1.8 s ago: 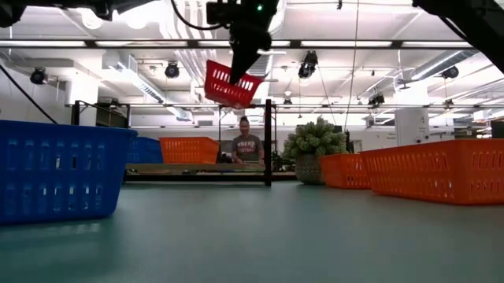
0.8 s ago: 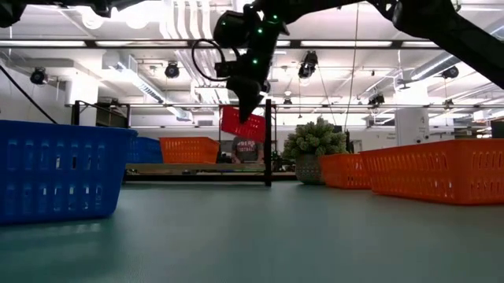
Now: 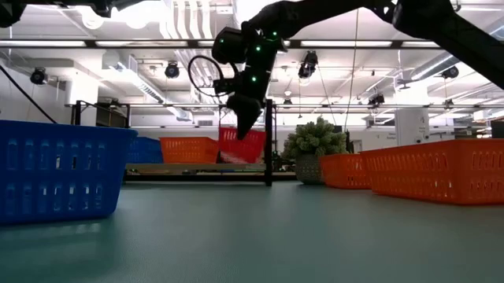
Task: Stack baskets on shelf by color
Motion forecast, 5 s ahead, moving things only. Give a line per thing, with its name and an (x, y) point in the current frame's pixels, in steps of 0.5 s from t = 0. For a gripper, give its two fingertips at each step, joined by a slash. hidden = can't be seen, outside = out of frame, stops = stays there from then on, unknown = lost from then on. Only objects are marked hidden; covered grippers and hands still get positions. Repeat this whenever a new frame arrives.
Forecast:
robot's left gripper: outside outside outside outside (229, 48)/(229, 48) (242, 115)/(242, 115) (250, 124)/(250, 124) (250, 133)/(250, 133) (252, 129)/(252, 129) (244, 132)/(244, 132) (244, 129)/(244, 129)
robot's right gripper: (239, 139)/(240, 138) (233, 139)/(234, 137) (252, 100)/(251, 101) (277, 50)/(276, 50) (321, 48)/(321, 48) (336, 45)/(336, 45) (339, 53)/(338, 53) stops

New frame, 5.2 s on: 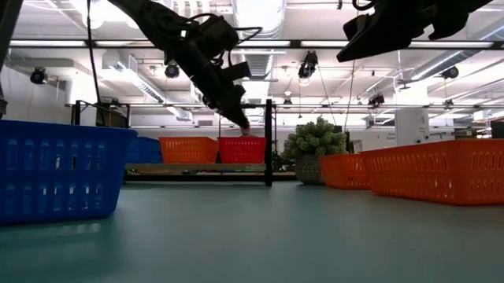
robot's left gripper: (243, 123)/(243, 123) (241, 134)/(241, 134) (244, 128)/(244, 128) (243, 54)/(243, 54) (228, 35)/(228, 35) (227, 37)/(227, 37) (226, 41)/(226, 41) (218, 17)/(218, 17) (216, 20)/(216, 20) (212, 12)/(212, 12) outside
robot's right gripper: (339, 59)/(338, 59) (338, 61)/(338, 61) (338, 62)/(338, 62) (339, 64)/(338, 64) (335, 59)/(335, 59) (334, 57)/(334, 57) (334, 57)/(334, 57) (334, 55)/(334, 55) (334, 51)/(333, 51) (334, 51)/(334, 51) (331, 46)/(331, 46)

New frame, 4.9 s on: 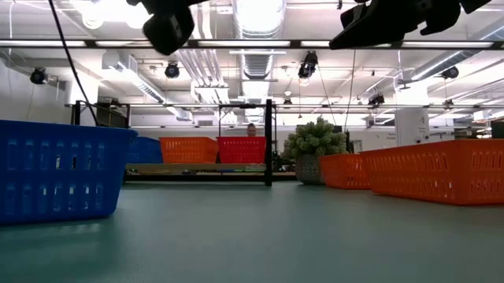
blue plastic basket: (61, 171) (61, 171) (61, 171) (61, 171) (61, 171) (61, 170) (91, 145) (127, 114) (154, 95) (145, 120) (142, 126)
robot's left gripper: outside (45, 12)/(45, 12) outside (73, 53)/outside (66, 105)/(51, 77) (52, 157)/(45, 152) (88, 25)/(88, 25) (149, 40)/(149, 40) (144, 93)/(144, 93) (132, 116)/(132, 116) (132, 120)/(132, 120)
robot's right gripper: (331, 46)/(331, 46) (329, 42)/(329, 42) (330, 45)/(330, 45) (334, 41)/(334, 41) (338, 47)/(338, 47) (342, 56)/(342, 56) (343, 66)/(343, 66) (340, 62)/(340, 62) (329, 43)/(329, 43) stops

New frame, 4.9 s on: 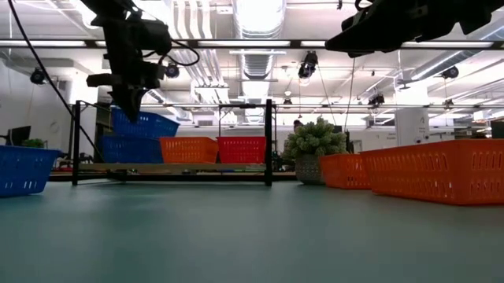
blue plastic basket: (143, 125) (136, 131) (132, 141) (131, 146) stops
robot's left gripper: (133, 120)/(133, 120) (130, 120)/(129, 120) (134, 118)/(129, 119) (141, 112)/(138, 112) (173, 60)/(173, 59) (208, 17)/(207, 16) (216, 17)/(216, 16) (216, 21)/(216, 21) (216, 30)/(216, 30) (195, 17)/(195, 18) (184, 20)/(184, 20)
robot's right gripper: (327, 46)/(326, 46) (327, 47)/(327, 47) (328, 49)/(328, 49) (328, 49)/(328, 49) (326, 52)/(326, 52) (318, 62)/(318, 62) (318, 60)/(316, 61) (329, 40)/(324, 46) (339, 95)/(339, 98) (343, 132)/(350, 132) (339, 147)/(351, 145)

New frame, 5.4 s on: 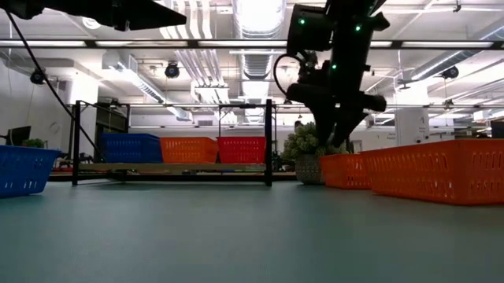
orange plastic basket: (356, 171) (344, 171) (285, 134) (239, 113) (208, 108) (193, 116) (191, 137) (191, 146) stops
robot's left gripper: (183, 19)/(183, 19) (183, 19)/(183, 19) (183, 19)/(183, 19) outside outside outside outside outside outside (172, 15)/(171, 14) (150, 82)/(150, 82)
robot's right gripper: (322, 150)/(334, 149) (311, 181)/(320, 179) (289, 146)/(290, 146) (214, 21)/(214, 22) (195, 75)/(195, 75) (191, 119)/(191, 119) (188, 121)/(189, 121) (186, 109)/(188, 109) (237, 99)/(237, 99) (237, 98)/(237, 98) (253, 54)/(253, 54)

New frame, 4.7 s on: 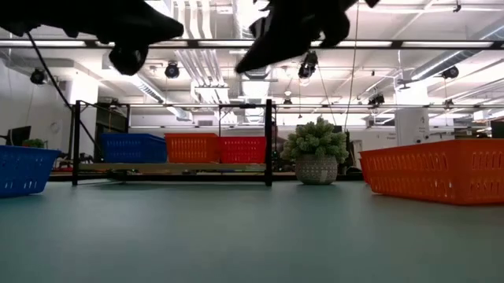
blue plastic basket: (20, 170) (20, 170) (20, 170) (20, 170) (20, 170) (49, 125) (84, 70) (126, 71) (142, 104) (138, 118) (136, 122)
robot's left gripper: (180, 30)/(179, 30) (71, 96)/(71, 96) outside outside outside outside (16, 30)/(16, 30) (139, 64)/(139, 64) (141, 102)/(141, 102) (141, 114)/(141, 114) (134, 120)/(134, 120)
robot's right gripper: (238, 74)/(238, 74) (259, 57)/(259, 57) (261, 73)/(260, 73) (263, 76)/(263, 76) (266, 81)/(266, 81) (269, 85)/(269, 85) (282, 97)/(281, 97) (301, 75)/(301, 75) (306, 87)/(306, 87) (309, 92)/(309, 92) (309, 92)/(309, 92)

